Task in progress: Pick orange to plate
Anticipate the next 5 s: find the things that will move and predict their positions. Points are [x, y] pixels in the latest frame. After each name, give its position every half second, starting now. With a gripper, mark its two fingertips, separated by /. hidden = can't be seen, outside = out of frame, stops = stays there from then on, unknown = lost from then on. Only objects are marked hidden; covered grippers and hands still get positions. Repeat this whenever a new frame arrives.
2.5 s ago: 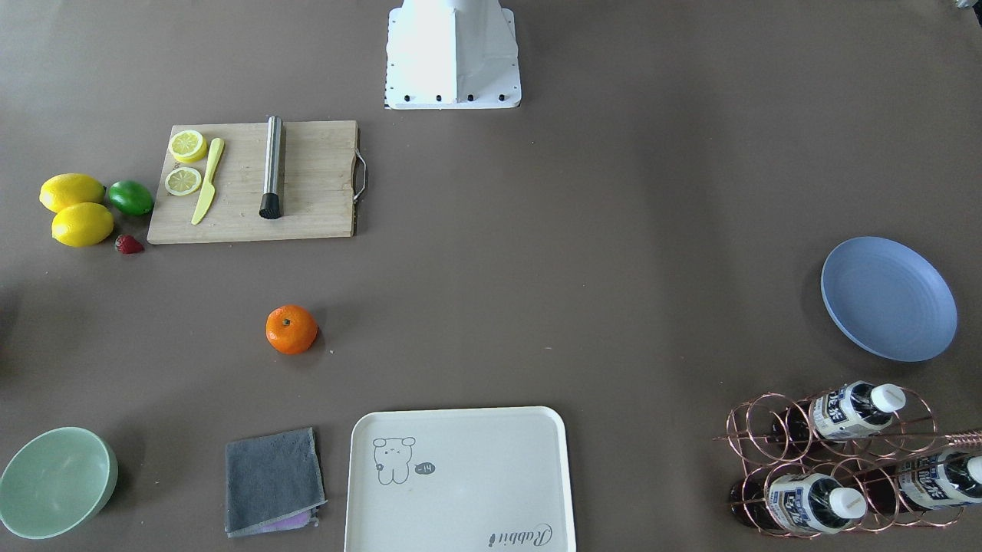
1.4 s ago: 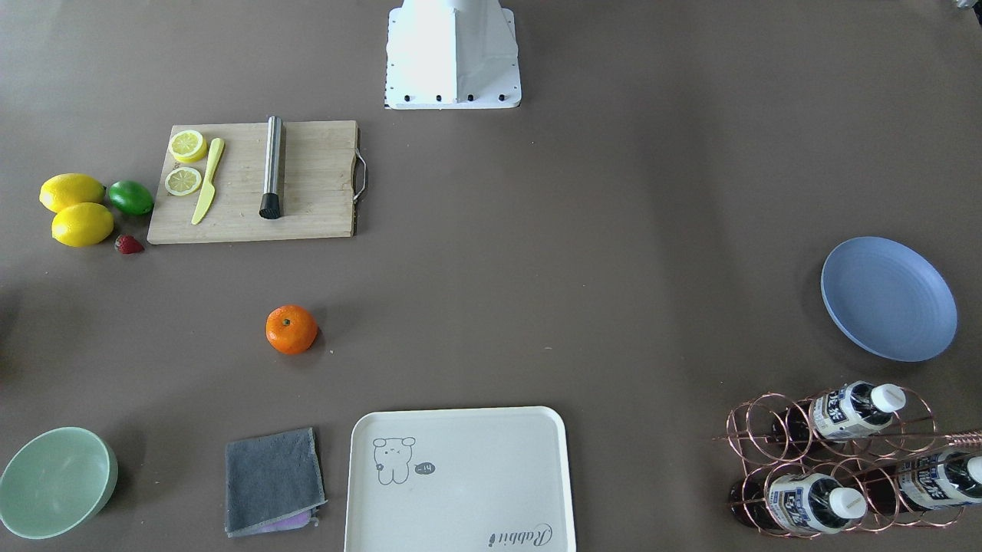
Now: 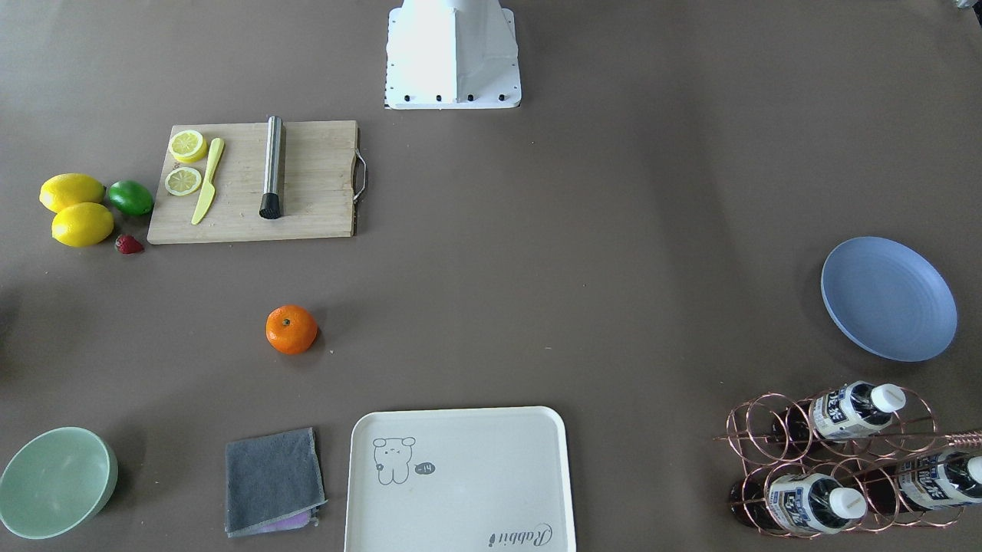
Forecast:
blue plate: [888, 299] [888, 299] [888, 299] [888, 299] [888, 299] [888, 299] [871, 294] [829, 282] [788, 270] [720, 254] [605, 232]
robot's left gripper: outside outside outside outside/[961, 224] [972, 265]/[927, 263] [959, 276]/[919, 275] [952, 276]/[922, 276] [931, 279]/[928, 279] [894, 271]/[892, 271] [769, 237]/[768, 237] [623, 224]/[621, 224]
robot's right gripper: outside outside outside outside outside outside outside outside outside [94, 221]/[30, 236] [245, 240]/[186, 251]

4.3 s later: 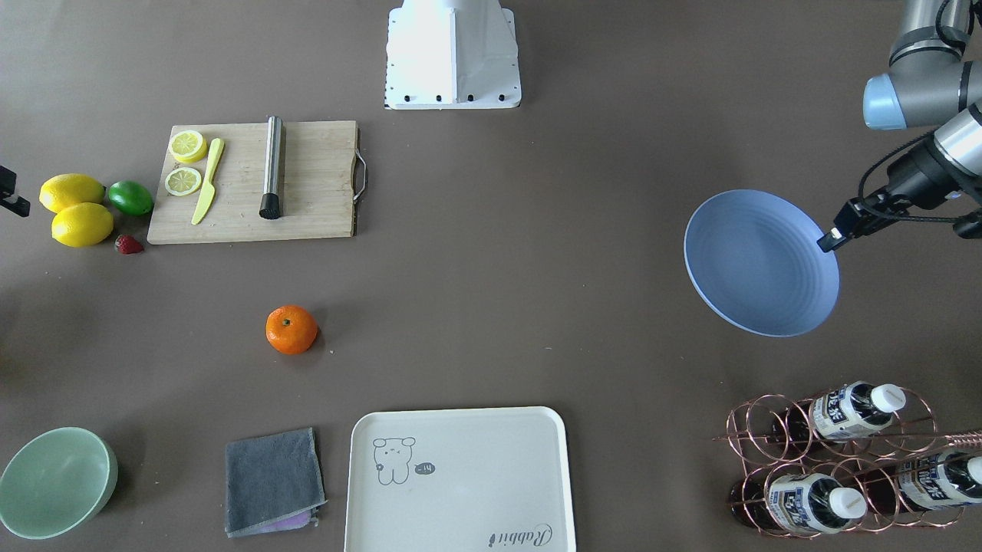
blue plate: [761, 262] [646, 240] [531, 218] [469, 207] [460, 206] stops
orange: [292, 330] [292, 330] [292, 330] [292, 330] [292, 330] [292, 330] [292, 330] [334, 294] [403, 233] [450, 196] [459, 190]
robot's left gripper: [819, 249]/[818, 249] [670, 229]/[669, 230] [563, 203]/[561, 203] [529, 189]/[527, 189] [521, 188]/[520, 189] [527, 188]/[512, 189] [535, 184]/[501, 186] [538, 187]/[504, 189] [607, 218]/[570, 219] [677, 237]/[638, 237] [679, 237]/[640, 237]
robot's right gripper: [27, 212]/outside [206, 236]/[146, 247] [272, 252]/[214, 262] [302, 279]/[244, 290] [313, 310]/[256, 319] [322, 327]/[265, 336] [320, 337]/[267, 345] [334, 325]/[291, 332] [433, 231]/[392, 236] [475, 196]/[438, 199] [479, 202]/[443, 205]

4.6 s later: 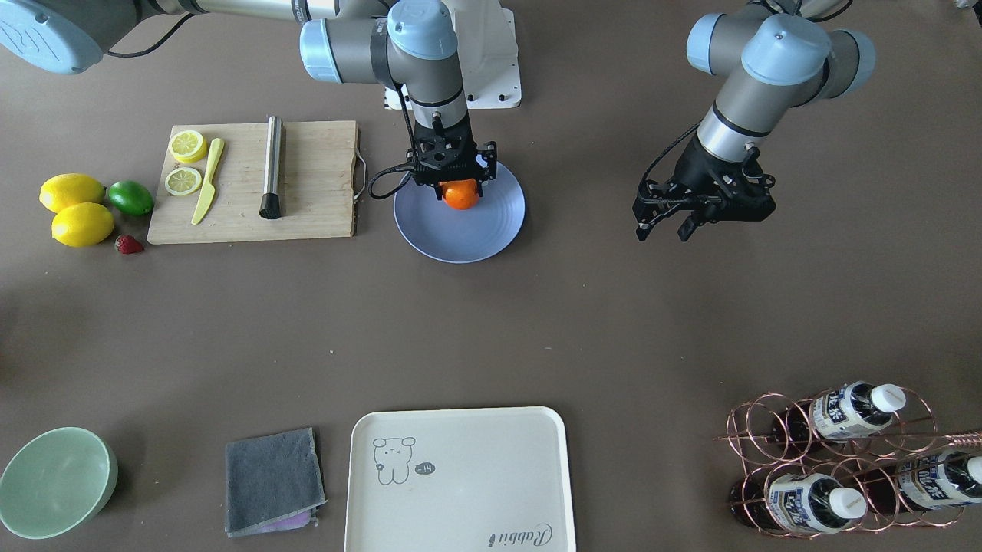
robot's left gripper: [678, 237]/[640, 237] [679, 237]/[640, 237] [690, 233]/[652, 233] [805, 234]/[760, 232] outside/[960, 194] outside outside stops
robot's right gripper: [477, 198]/[441, 201] [481, 201]/[439, 205] [457, 197]/[403, 201] [264, 220]/[198, 232] outside outside outside stops

